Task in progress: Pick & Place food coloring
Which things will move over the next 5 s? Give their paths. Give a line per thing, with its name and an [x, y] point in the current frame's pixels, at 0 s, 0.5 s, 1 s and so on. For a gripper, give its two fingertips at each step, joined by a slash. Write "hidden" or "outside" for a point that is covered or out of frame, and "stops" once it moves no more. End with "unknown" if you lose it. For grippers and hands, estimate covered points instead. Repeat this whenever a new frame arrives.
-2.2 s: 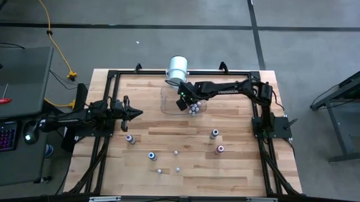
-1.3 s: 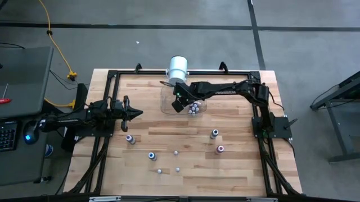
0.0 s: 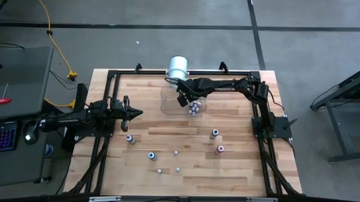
robot's right gripper: [191, 96]/[193, 95] [191, 99]/[193, 98] [191, 99]/[193, 98] [189, 99]/[194, 97] [189, 93]/[194, 89] [191, 117]/[192, 110] [199, 150]/[197, 143] [185, 159]/[183, 152] [175, 157]/[174, 150] [176, 154]/[177, 147] [176, 156]/[177, 150]

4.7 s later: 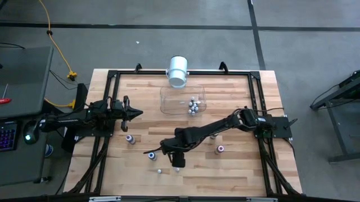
robot's right gripper: [176, 154]/[176, 148] [176, 156]/[176, 150] [175, 156]/[176, 148] [175, 156]/[176, 148] [175, 155]/[176, 150] [176, 154]/[176, 152] [173, 148]/[174, 146] [176, 124]/[177, 122] [180, 103]/[181, 102] [187, 97]/[188, 96] [193, 93]/[194, 92]

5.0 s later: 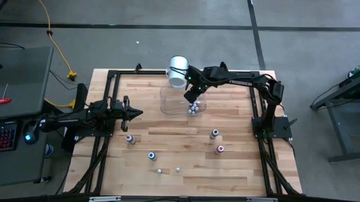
robot's right gripper: [193, 93]/[194, 92] [186, 98]/[187, 97] [186, 103]/[186, 102] [186, 107]/[187, 106] [187, 108]/[188, 107] [188, 106]/[189, 105] [188, 107]/[189, 105] [187, 106]/[189, 102] [185, 108]/[187, 102] [194, 132]/[194, 125] [188, 142]/[189, 135]

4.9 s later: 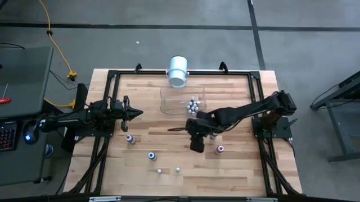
robot's right gripper: [191, 139]/[192, 132] [178, 152]/[180, 144] [176, 159]/[176, 151] [186, 163]/[186, 155] [182, 174]/[182, 166] [179, 175]/[178, 167] [177, 173]/[176, 165] [178, 172]/[177, 166] stops

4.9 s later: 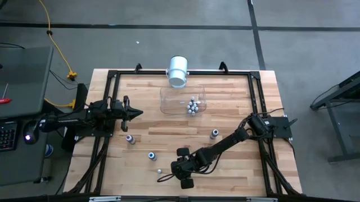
robot's right gripper: [177, 174]/[177, 168] [177, 173]/[177, 171] [176, 173]/[176, 172] [174, 155]/[174, 154] [170, 113]/[171, 111] [174, 92]/[175, 91] [178, 94]/[179, 93] [184, 97]/[185, 97] stops

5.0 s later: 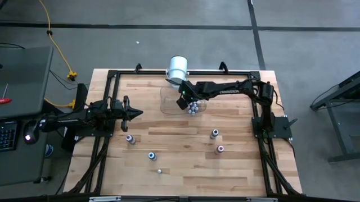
robot's right gripper: [186, 98]/[188, 97] [186, 94]/[188, 92] [188, 107]/[189, 104] [189, 139]/[190, 134] [173, 153]/[173, 147] [163, 163]/[163, 157] [163, 169]/[163, 163] [160, 175]/[161, 168] [159, 175]/[160, 167] [159, 176]/[159, 168] [159, 177]/[158, 170]

